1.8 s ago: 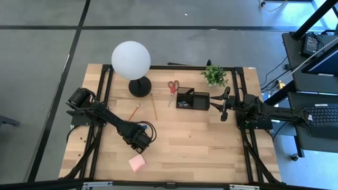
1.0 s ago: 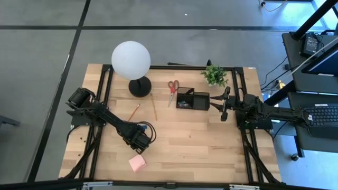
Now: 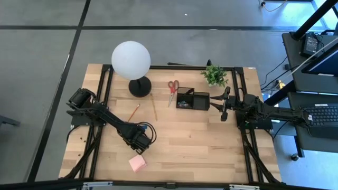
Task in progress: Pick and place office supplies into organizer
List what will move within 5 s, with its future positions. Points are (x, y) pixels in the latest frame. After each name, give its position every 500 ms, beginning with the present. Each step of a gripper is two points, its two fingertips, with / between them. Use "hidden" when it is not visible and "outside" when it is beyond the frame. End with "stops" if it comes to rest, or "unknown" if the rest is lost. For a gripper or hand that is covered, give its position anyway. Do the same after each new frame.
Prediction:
robot's left gripper: (132, 142)/(134, 145) (135, 143)/(137, 145) (144, 139)/(146, 142) (139, 140)/(140, 143) (137, 142)/(139, 145) (137, 143)/(138, 146) (137, 143)/(139, 146) (138, 140)/(141, 146) (137, 142)/(139, 147) stops

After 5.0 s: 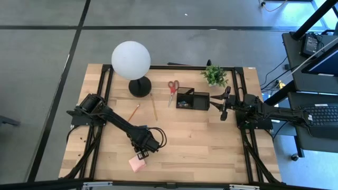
robot's left gripper: (137, 143)/(138, 146) (137, 143)/(138, 146) (138, 144)/(139, 146) (150, 137)/(151, 139) (171, 115)/(172, 117) (188, 100)/(189, 102) (186, 102)/(187, 103) (185, 101)/(186, 103) (185, 100)/(186, 103) (185, 100)/(187, 102) (186, 108)/(187, 113)

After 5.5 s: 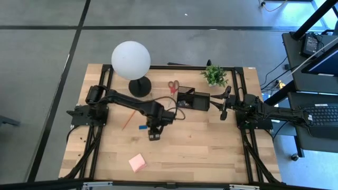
blue eraser: (143, 127) hidden hidden hidden hidden hidden hidden hidden hidden hidden (178, 107)
robot's left gripper: (152, 127)/(153, 133) (147, 124)/(147, 130) (145, 123)/(145, 129) (144, 123)/(144, 129) (146, 124)/(146, 130) (145, 125)/(145, 131) (144, 125)/(145, 131) (144, 126)/(145, 129) (145, 127)/(145, 130) (157, 125)/(157, 127) (179, 106)/(179, 109)

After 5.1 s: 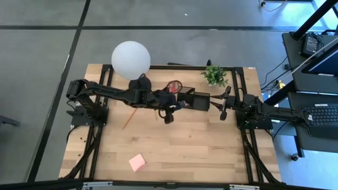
blue eraser: (178, 107) (183, 102) (184, 102) hidden (183, 104) (183, 104) hidden hidden hidden (181, 103) (181, 103)
robot's left gripper: (180, 104)/(181, 108) (186, 99)/(186, 103) (186, 99)/(187, 101) (185, 98)/(186, 101) (185, 97)/(186, 100) (184, 98)/(185, 101) (183, 98)/(184, 102) (185, 97)/(186, 100) (185, 104)/(185, 109) (160, 133)/(161, 138) (134, 114)/(138, 119)

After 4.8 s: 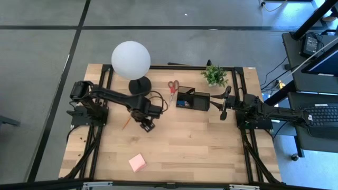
orange pencil: (131, 117) (131, 117) (131, 117) (131, 117) (132, 118) (139, 115) (165, 104) (182, 92) (185, 85) (184, 87) (183, 90)
robot's left gripper: (139, 120)/(144, 125) (131, 114)/(135, 118) (130, 119)/(133, 122) (131, 119)/(133, 121) (133, 119)/(134, 119) (137, 122)/(137, 122) (166, 116)/(166, 117) (182, 90)/(182, 91) (186, 82)/(186, 83) (185, 85)/(185, 86) (184, 88)/(185, 89)

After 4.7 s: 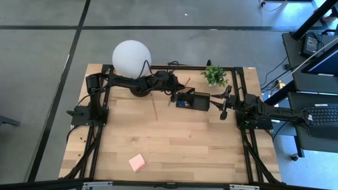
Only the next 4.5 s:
robot's left gripper: (185, 86)/(185, 87) (184, 89)/(184, 90) (184, 89)/(184, 90) (184, 88)/(184, 90) (185, 87)/(186, 90) (180, 115)/(180, 119) (165, 115)/(168, 117) (158, 106)/(160, 107) stops

